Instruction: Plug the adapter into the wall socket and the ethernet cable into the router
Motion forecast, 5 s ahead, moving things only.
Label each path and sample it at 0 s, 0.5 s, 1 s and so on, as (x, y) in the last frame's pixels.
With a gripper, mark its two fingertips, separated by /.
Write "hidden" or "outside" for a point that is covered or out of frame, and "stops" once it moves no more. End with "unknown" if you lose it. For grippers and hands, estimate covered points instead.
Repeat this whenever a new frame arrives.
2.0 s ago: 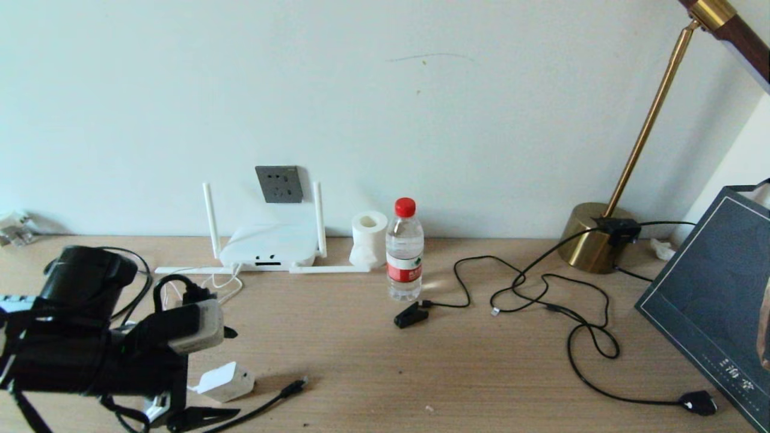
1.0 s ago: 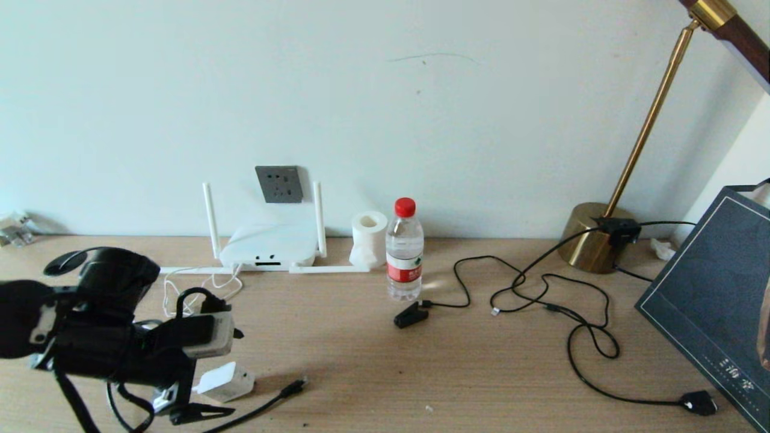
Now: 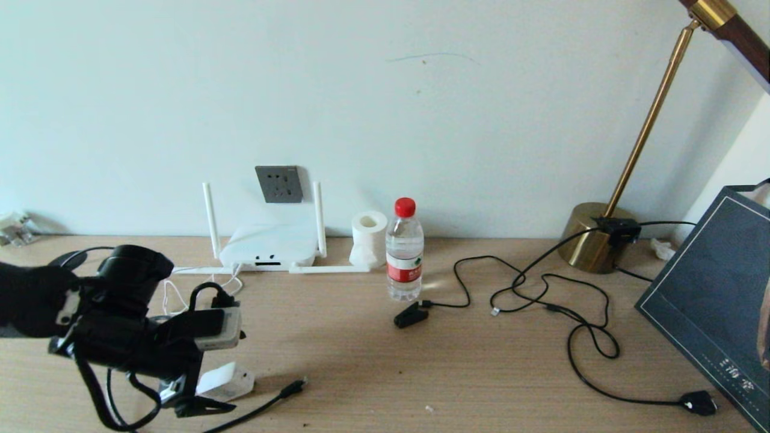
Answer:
white power adapter: (226, 382) (226, 382) (229, 374) (226, 368) (209, 347) (205, 335) (213, 286) (228, 246) (251, 217) (252, 201) (254, 202)
robot's left gripper: (236, 336)/(229, 403) (234, 343)/(226, 401) (231, 365)/(229, 382) (243, 367)/(242, 384) (206, 341)/(209, 356) (201, 328)/(206, 339) (193, 283)/(206, 284) (228, 248)/(243, 246) (250, 216)/(264, 215) (250, 201)/(263, 201) (252, 202)/(266, 202)

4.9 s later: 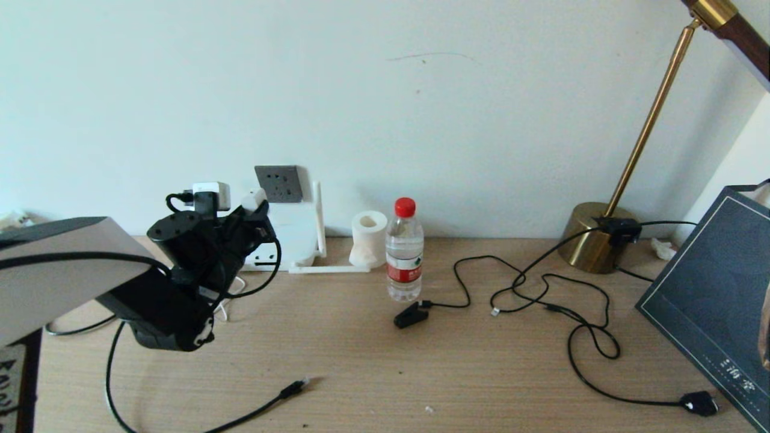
white power adapter: (254, 202) (256, 199) (257, 195) (259, 192) (260, 189) (262, 190) (263, 190) stops
robot's left gripper: (251, 202)/(265, 202) (255, 198)/(268, 198) (256, 194)/(269, 194) (258, 192)/(270, 192) (259, 187)/(272, 187) stops

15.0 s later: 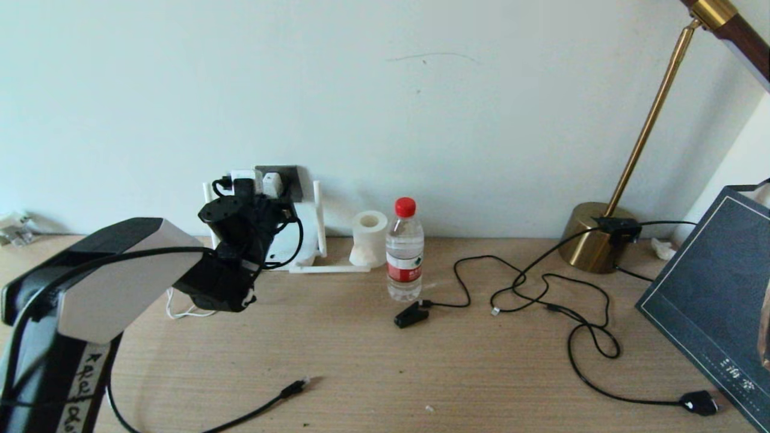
robot's left gripper: (269, 185)/(289, 185) (261, 184)/(297, 184) (258, 184)/(300, 184) (256, 183)/(301, 183) (249, 193)/(298, 195) (239, 169)/(278, 172) (222, 163)/(225, 163) (157, 169)/(160, 170) (157, 207)/(159, 207) (164, 204)/(167, 204) (242, 308)/(244, 309)

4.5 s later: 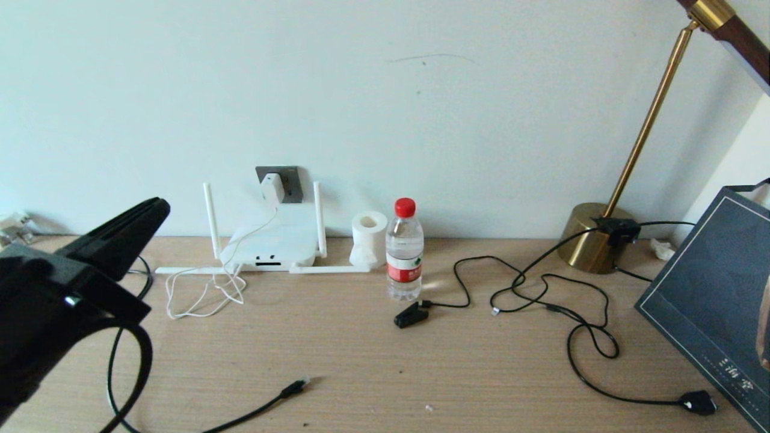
robot's left gripper: (159, 201)/(162, 201) (238, 298)/(240, 300) (235, 421)/(236, 424) outside outside (206, 413)/outside (224, 375)/outside (265, 348)/(282, 416) (266, 370)/outside (263, 365)/(275, 432) (260, 363)/(273, 427)

